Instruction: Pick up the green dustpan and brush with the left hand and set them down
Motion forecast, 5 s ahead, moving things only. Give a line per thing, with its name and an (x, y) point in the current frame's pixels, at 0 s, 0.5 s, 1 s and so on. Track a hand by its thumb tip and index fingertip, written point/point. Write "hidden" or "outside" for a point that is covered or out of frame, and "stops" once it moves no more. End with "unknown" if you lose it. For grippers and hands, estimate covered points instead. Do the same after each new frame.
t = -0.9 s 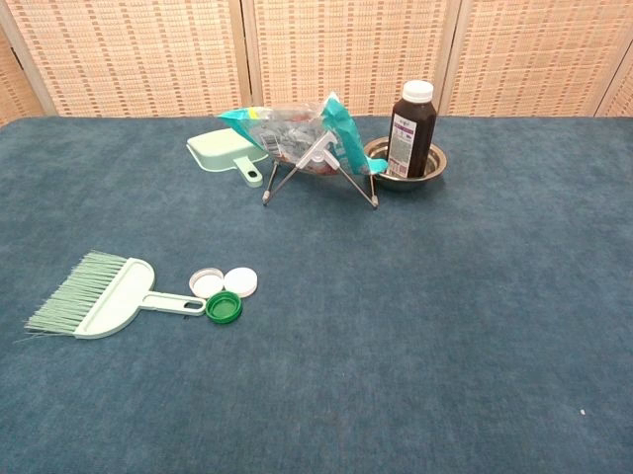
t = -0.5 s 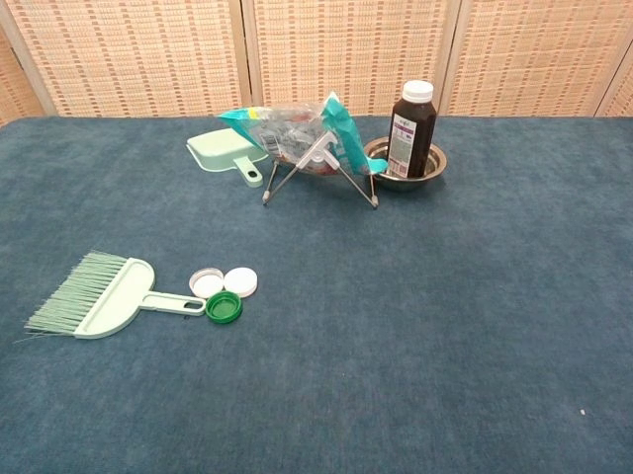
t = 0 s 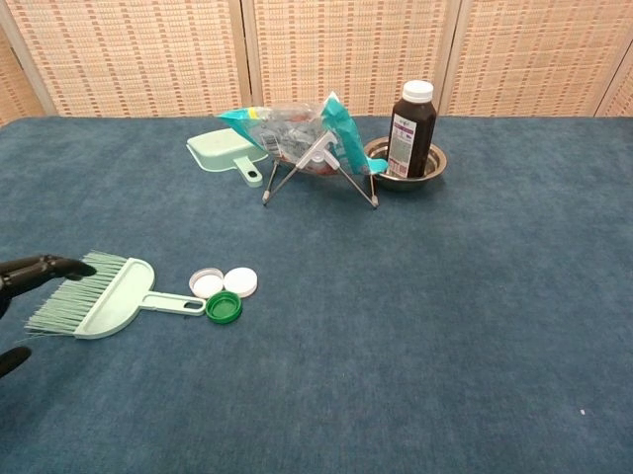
light green hand brush: (109, 297) (109, 297) (109, 297) (109, 297) (104, 298) (133, 260) (163, 252) (226, 274) (318, 297) (215, 243) (116, 291)
green bottle cap: (224, 307) (224, 307) (224, 307) (224, 307) (224, 307) (224, 307) (224, 307) (236, 316) (312, 347) stops
translucent-rimmed white cap: (207, 282) (207, 282) (207, 282) (207, 282) (207, 282) (207, 282) (207, 282) (243, 289) (323, 316) stops
solid white bottle cap: (240, 282) (240, 282) (240, 282) (240, 282) (240, 282) (240, 282) (240, 282) (275, 283) (322, 278) stops
left robot hand: (29, 351)/(95, 272) (105, 325)/(149, 277) (138, 319)/(174, 280) (159, 315)/(184, 287) (156, 310)/(173, 289) (167, 249)/(174, 228) (186, 227)/(190, 210) (253, 249)/(257, 231) (352, 276)/(355, 256) (249, 235)/(253, 211) (164, 292)/(175, 270)

